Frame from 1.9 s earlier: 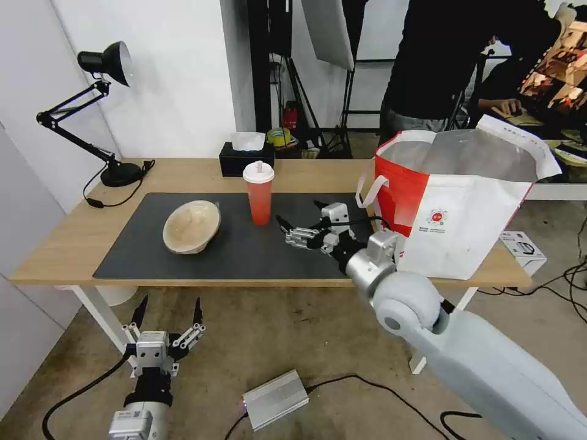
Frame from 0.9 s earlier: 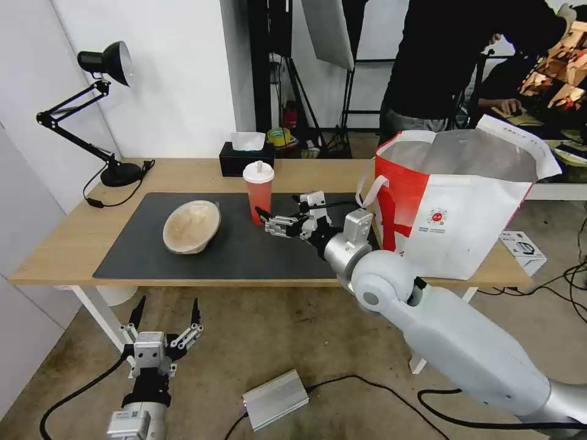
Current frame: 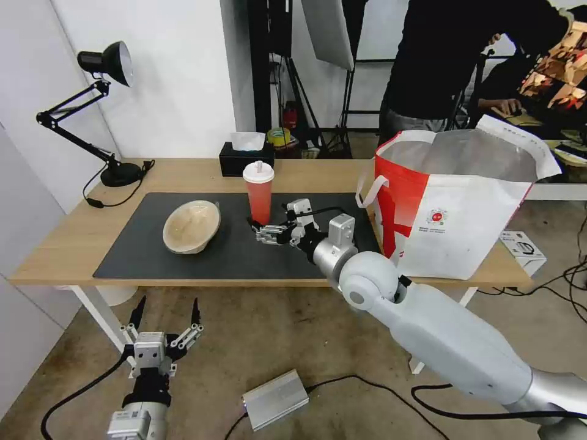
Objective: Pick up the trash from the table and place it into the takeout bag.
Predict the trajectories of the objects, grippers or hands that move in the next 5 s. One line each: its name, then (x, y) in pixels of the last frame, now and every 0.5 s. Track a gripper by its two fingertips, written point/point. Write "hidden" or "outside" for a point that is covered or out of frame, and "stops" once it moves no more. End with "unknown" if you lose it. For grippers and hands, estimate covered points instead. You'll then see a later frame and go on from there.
robot's right gripper: (283, 205)/(248, 219) (284, 200)/(250, 214) (290, 198)/(257, 209) (299, 199)/(267, 208) (300, 199)/(269, 208) (299, 197)/(268, 205) (298, 195)/(268, 203) (294, 192)/(264, 200) (289, 191)/(260, 199) (285, 192)/(255, 201) (282, 189)/(252, 197)

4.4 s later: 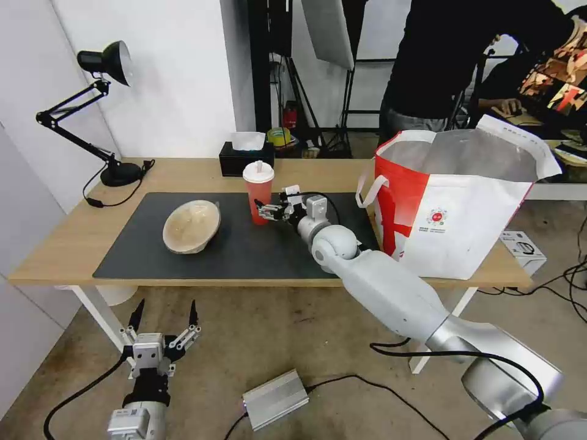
robot's right gripper: (285, 192)/(255, 200) (284, 190)/(254, 198) (276, 188)/(247, 196) (275, 189)/(246, 196) (274, 190)/(246, 197) (263, 192)/(247, 195) (255, 192)/(252, 193) (254, 194)/(253, 195) (255, 197)/(253, 197) (257, 196)/(256, 197) (255, 191)/(253, 192)

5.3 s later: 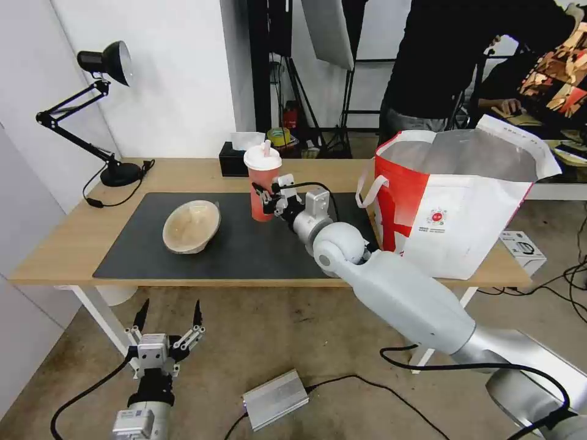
red cup with white lid: (263, 181) (275, 160) (286, 139) (298, 118) (323, 94) (348, 71) (373, 60) (405, 68) (423, 91) (430, 105) (442, 100)
robot's right gripper: (256, 183)/(255, 184) (260, 172)/(259, 173) (268, 156)/(266, 156) (288, 123)/(286, 123) (315, 95)/(313, 94) (336, 76)/(334, 75) (356, 67)/(354, 66) (390, 76)/(388, 76) (404, 98)/(402, 97) (412, 109)/(410, 108) (425, 106)/(423, 105)

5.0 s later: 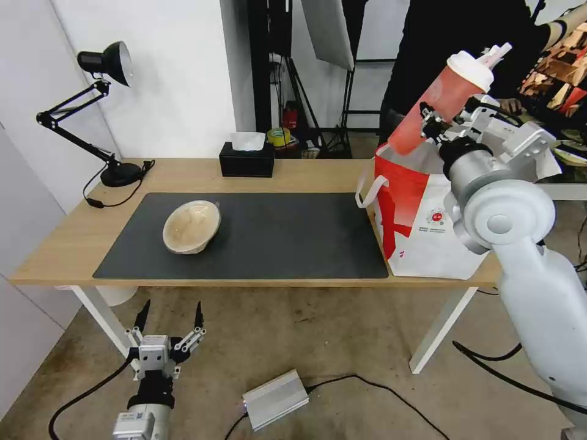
red cup with white lid: (442, 100) (452, 87) (459, 74) (456, 71) (452, 84) (451, 94) (451, 103) (453, 108) (451, 112) (449, 116) (443, 120)
robot's right gripper: (425, 106)/(423, 105) (435, 103)/(433, 103) (440, 83)/(438, 83) (442, 79)/(440, 80) (439, 94)/(437, 95) (437, 109)/(435, 110) (448, 108)/(446, 109) (450, 112)/(448, 114) (445, 114)/(443, 116) (439, 122)/(438, 124) (430, 132)/(429, 133)

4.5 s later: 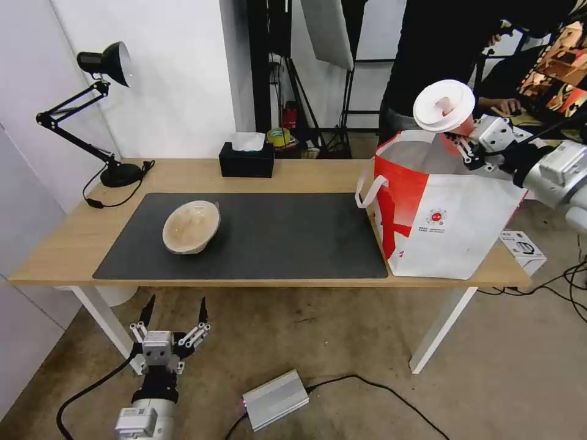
red cup with white lid: (449, 116) (443, 120) (441, 123) (444, 123) (447, 123) (448, 129) (438, 149) (426, 153) hidden hidden hidden
robot's right gripper: (439, 122)/(438, 124) (430, 132)/(429, 133) (434, 128)/(433, 129) (440, 122)/(439, 124) (439, 132)/(438, 134) (441, 137)/(440, 138) (448, 128)/(439, 149) (456, 117)/(442, 158) (458, 118)/(445, 160) (449, 103)/(427, 144) (426, 89)/(389, 121)

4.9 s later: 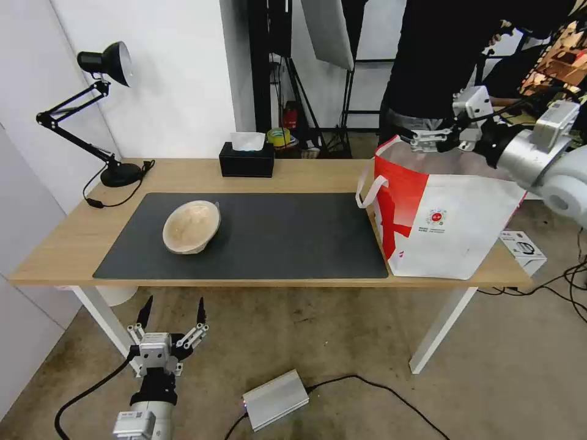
robot's left gripper: (150, 300)/(203, 300) (143, 300)/(198, 299) (140, 300)/(195, 300) (143, 300)/(198, 300) (143, 301)/(198, 301) (144, 302)/(198, 302) (144, 303)/(198, 303) (142, 302)/(197, 302) (141, 301)/(196, 301) (142, 302)/(197, 301) (136, 297)/(193, 297)
robot's right gripper: (426, 91)/(391, 125) (435, 101)/(391, 123) (425, 178)/(383, 185) (434, 240)/(387, 242) (408, 275)/(361, 279) (408, 284)/(359, 289) (411, 293)/(361, 297) stops

